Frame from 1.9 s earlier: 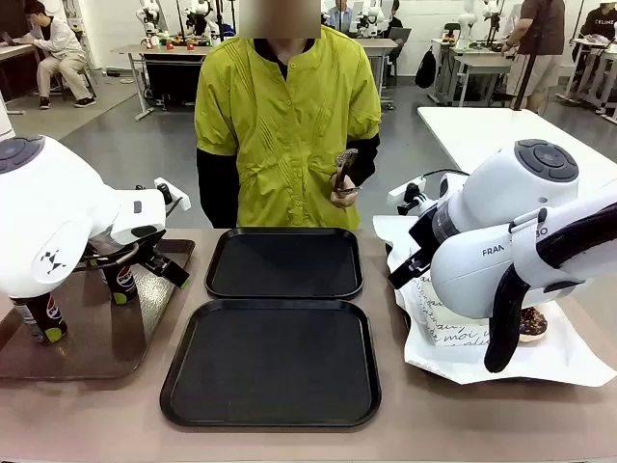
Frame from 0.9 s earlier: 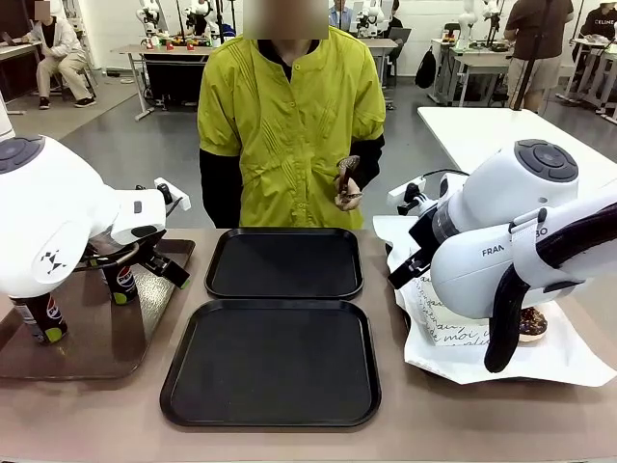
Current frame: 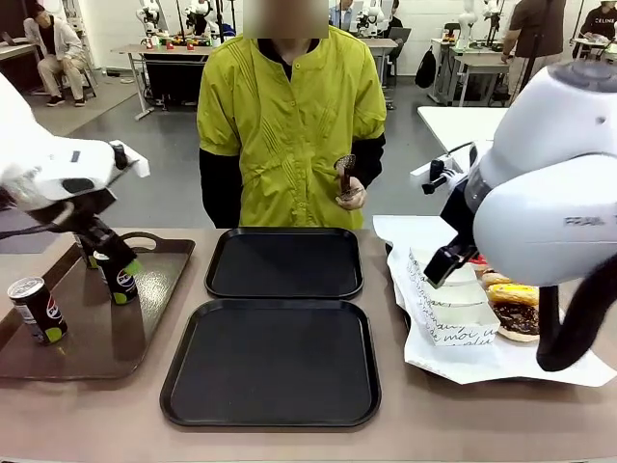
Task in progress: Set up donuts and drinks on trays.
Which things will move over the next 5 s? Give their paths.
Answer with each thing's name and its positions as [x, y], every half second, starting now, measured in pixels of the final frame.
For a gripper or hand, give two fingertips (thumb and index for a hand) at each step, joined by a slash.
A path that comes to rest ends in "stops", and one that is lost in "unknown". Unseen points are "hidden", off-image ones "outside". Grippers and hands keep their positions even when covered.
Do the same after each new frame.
red glazed donut: [485, 260] [485, 260] [485, 260] [485, 260] [485, 260] [485, 260] [485, 260] [485, 260] [484, 259] [480, 250] [482, 215]
metal tongs: [345, 177] [345, 176] [348, 176] [360, 175] [358, 176] [406, 188] [465, 203] [500, 222] [503, 227] [496, 220] [488, 199]
hand on the left: outside outside outside outside outside outside outside outside [238, 222]/[228, 228] [284, 205]/[279, 213] [385, 224]/[392, 233]
hand on the right: [344, 182]/[347, 197] [345, 182]/[349, 196] [347, 182]/[352, 197] [362, 181]/[362, 195] [362, 181]/[362, 195] [403, 183]/[413, 198] [457, 190]/[475, 201] [495, 203]/[514, 211] [501, 210]/[520, 217] [494, 205]/[512, 210] [482, 189]/[499, 191]
robot's left gripper: [133, 271]/[102, 245] [101, 267]/[69, 242] [109, 262]/[89, 253] outside outside outside outside stops
robot's right gripper: [472, 257]/[436, 283] [488, 260]/[449, 288] [472, 264]/[439, 279] [533, 302]/[542, 282] outside outside outside stops

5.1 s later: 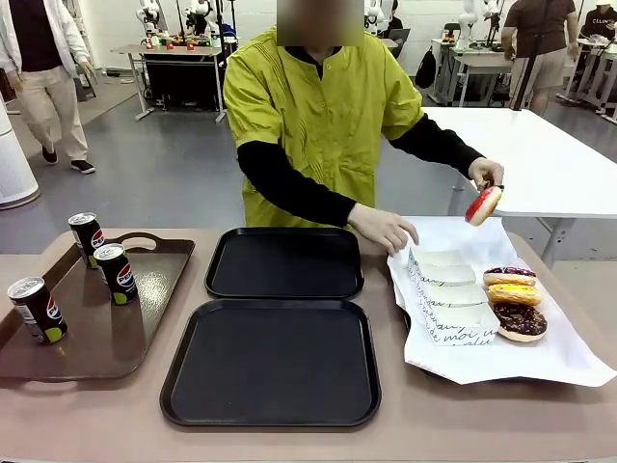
red glazed donut: [483, 205] [481, 190] [463, 167] [353, 158] [286, 171] [276, 178] [271, 190] [305, 231] [326, 260] [329, 266] [329, 266]
white paper box with lettering: [442, 267] [434, 262] [407, 222] [299, 204] [282, 200] [276, 194] [274, 206] [307, 247] [326, 272] [330, 277] [330, 277]
metal tongs: [487, 194] [482, 183] [469, 164] [388, 157] [337, 163] [337, 161] [372, 144] [402, 148] [400, 149] [382, 152] [366, 157]
hand on the left: [408, 234]/[418, 243] [416, 249]/[416, 266] [386, 207]/[394, 225] [277, 187]/[283, 205] [264, 179]/[268, 194] [255, 176]/[261, 188] [253, 189]/[259, 201] [284, 228]/[297, 245] [307, 253]/[315, 272] [255, 196]/[250, 204] outside
hand on the right: [479, 185]/[496, 186] [474, 176]/[492, 174] [469, 168]/[480, 172] [406, 162]/[407, 175] [360, 162]/[355, 174] [352, 157]/[347, 170] [377, 156]/[373, 171] [388, 159]/[394, 171] [384, 160]/[391, 172] [369, 165]/[376, 176] [354, 169]/[362, 180]
robot's left gripper: outside outside [68, 187]/[26, 210] [120, 223]/[72, 225] [118, 225]/[70, 228] [118, 223]/[71, 221] [122, 248]/[76, 245] [133, 254]/[88, 253] [136, 266]/[92, 265] [123, 268]/[111, 267] [128, 269]/[100, 268]

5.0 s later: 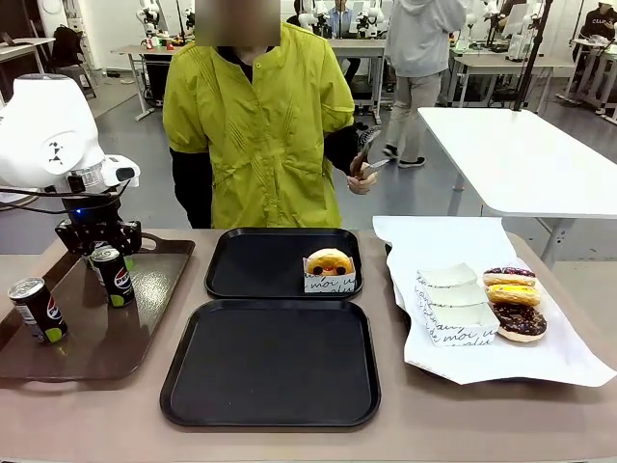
purple glazed donut: [509, 280] [509, 280] [509, 280] [509, 280] [509, 280] [507, 254] [504, 229] [491, 189] [478, 149] [461, 130] [350, 127]
white paper box with lettering: [447, 284] [447, 284] [447, 284] [447, 284] [447, 284] [447, 284] [447, 284] [443, 280] [438, 276] [431, 243] [312, 187]
black Pepsi can: [113, 277] [113, 277] [117, 263] [89, 216] [83, 214] [151, 213] [220, 212] [158, 215] [97, 217] [79, 213] [79, 213]
metal tongs: [366, 157] [370, 162] [405, 174] [502, 203] [548, 241] [534, 221] [521, 201] [499, 172] [476, 143] [470, 136] [384, 135]
hand on the left: outside outside outside outside outside outside [271, 196]/[269, 205] [334, 224]/[335, 238] [398, 253]/[401, 271] [420, 227]/[420, 248] [294, 177]/[299, 190]
hand on the right: [354, 169]/[362, 180] [358, 173]/[367, 183] [402, 180]/[413, 190] [502, 196]/[522, 205] [550, 218]/[578, 230] [534, 208]/[556, 216] [518, 198]/[534, 202] [494, 171]/[509, 176] [471, 144]/[484, 151] [471, 138]/[477, 150] [403, 134]/[406, 150]
robot's left gripper: [128, 269]/[100, 268] [128, 268]/[101, 268] [131, 257]/[104, 256] [107, 208]/[75, 205] [102, 206]/[68, 203] [165, 200]/[136, 198] [237, 206]/[211, 203] [183, 197]/[157, 193] [80, 209]/[47, 209] [97, 204]/[65, 203] [96, 203]/[65, 202]

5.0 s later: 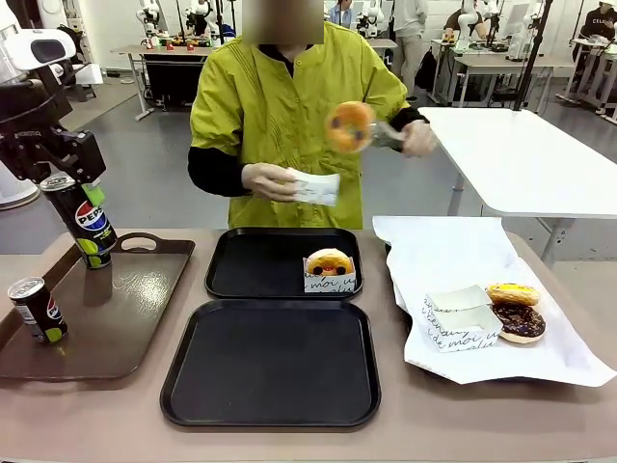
purple glazed donut: [350, 127] [271, 171] [261, 178] [287, 200] [312, 222] [322, 236] [326, 242] stops
white paper box with lettering: [312, 187] [271, 193] [262, 195] [290, 214] [316, 233] [324, 246] [328, 251] stops
black Pepsi can: [79, 213] [98, 221] [164, 220] [188, 217] [153, 216] [98, 217] [77, 216] [177, 231] [223, 229] [232, 233] [236, 246]
metal tongs: [384, 135] [320, 165] [337, 144] [371, 141] [388, 145] [386, 145] [371, 150] [382, 164] [469, 194] [541, 243] [546, 249]
hand on the left: [294, 177]/[299, 190] [255, 172]/[255, 187] [243, 176]/[247, 189] [267, 199]/[277, 214] [274, 214]/[281, 228] [253, 215]/[250, 224] outside outside outside outside outside
hand on the right: [403, 134]/[406, 150] [342, 154]/[336, 168] [353, 148]/[349, 164] [369, 149]/[372, 163] [373, 152]/[382, 164] [368, 154]/[377, 165] [356, 159]/[364, 170] [370, 169]/[384, 177] [461, 196]/[486, 197] [540, 214]/[566, 227] [548, 225]/[568, 241]
robot's left gripper: [96, 203]/[65, 202] [113, 210]/[83, 208] [182, 210]/[156, 205] [218, 214]/[195, 208] [112, 202]/[90, 194] [89, 209]/[66, 200] [96, 209]/[73, 200] [193, 227]/[171, 216] [236, 226]/[215, 217] [247, 231]/[226, 222] [250, 242]/[229, 234]

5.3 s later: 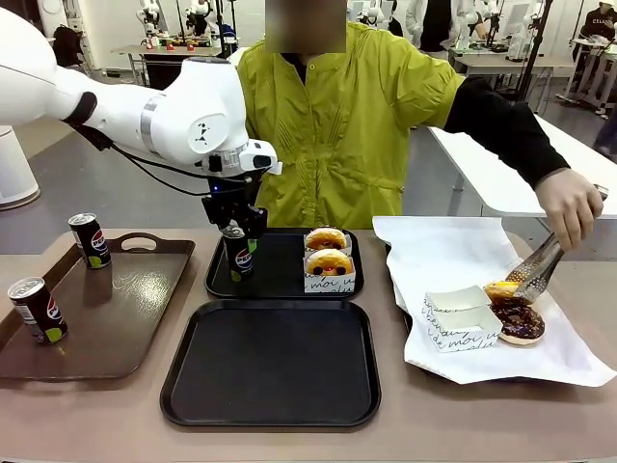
yellow glazed donut: [509, 294] [484, 248] [460, 205] [443, 172] [443, 159] [443, 155] [443, 150] [425, 142] [381, 133] [322, 148] [273, 161]
white paper box with lettering: [457, 307] [457, 307] [457, 307] [457, 307] [456, 306] [454, 300] [451, 295] [406, 214] [269, 195] [266, 193] [264, 192]
metal tongs: [549, 253] [509, 222] [468, 197] [433, 182] [431, 177] [430, 174] [429, 171] [421, 166] [394, 158] [351, 161] [322, 163]
hand on the left: outside outside outside [264, 210]/[258, 219] [337, 199]/[333, 211] [387, 238]/[385, 255] [438, 278]/[437, 300] [392, 212]/[390, 225] [248, 175]/[253, 192] [249, 173]/[252, 189] [248, 172]/[249, 187]
hand on the right: [553, 231]/[570, 249] [509, 207]/[526, 219] [463, 188]/[477, 196] [422, 178]/[431, 187] [420, 173]/[429, 184] [420, 171]/[430, 181] [420, 169]/[430, 178] [413, 170]/[423, 177] [389, 166]/[401, 174] [362, 163]/[365, 173] [343, 160]/[339, 172]
robot's left gripper: [252, 250]/[232, 243] [254, 254]/[230, 244] [258, 252]/[227, 238] [250, 215]/[214, 203] [201, 205]/[159, 194] [194, 210]/[152, 200] [177, 194]/[133, 187] [84, 177]/[37, 179] [70, 195]/[25, 198] [71, 194]/[26, 196] [83, 207]/[42, 205]

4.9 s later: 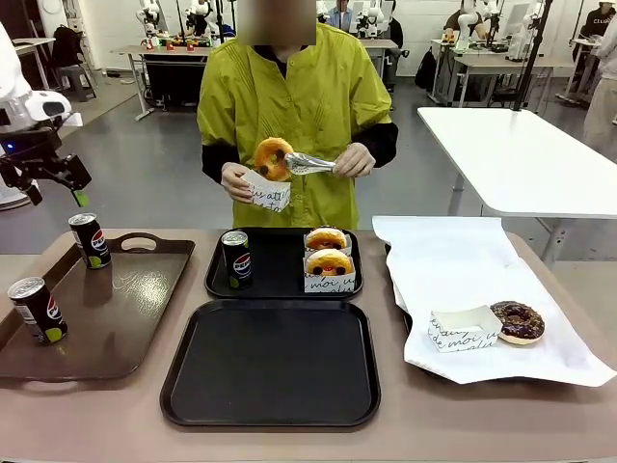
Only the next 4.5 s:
yellow glazed donut: [275, 159] [268, 170] [261, 180] [278, 236] [321, 343] [320, 382] stops
white paper box with lettering: [264, 191] [263, 197] [261, 203] [282, 255] [323, 359] [321, 391] stops
black Pepsi can: [91, 241] [91, 241] [91, 241] [91, 241] [90, 241] [89, 243] [83, 233] [78, 223] [63, 207] [40, 188]
metal tongs: [316, 164] [343, 159] [370, 154] [388, 153] [393, 156] [390, 159] [386, 166] [382, 172] [420, 201] [486, 245]
hand on the left: [250, 172]/[251, 186] [243, 174]/[244, 191] [237, 177]/[238, 196] [254, 226]/[254, 252] [295, 328]/[294, 366] [298, 361]/[292, 399] outside outside outside outside
hand on the right: [340, 160]/[335, 173] [353, 159]/[354, 172] [366, 159]/[372, 170] [374, 160]/[384, 170] [374, 163]/[386, 172] [370, 164]/[383, 174] [365, 169]/[378, 178] [361, 174]/[374, 183] [399, 194]/[412, 203] [466, 225]/[479, 231]
robot's left gripper: [81, 203]/[40, 203] [90, 215]/[50, 212] [98, 224]/[59, 221] [103, 234]/[64, 232] [104, 235]/[69, 233] [100, 237]/[75, 236] [98, 239]/[73, 238] [98, 234]/[73, 233] [60, 185]/[29, 183] [51, 178]/[18, 177]

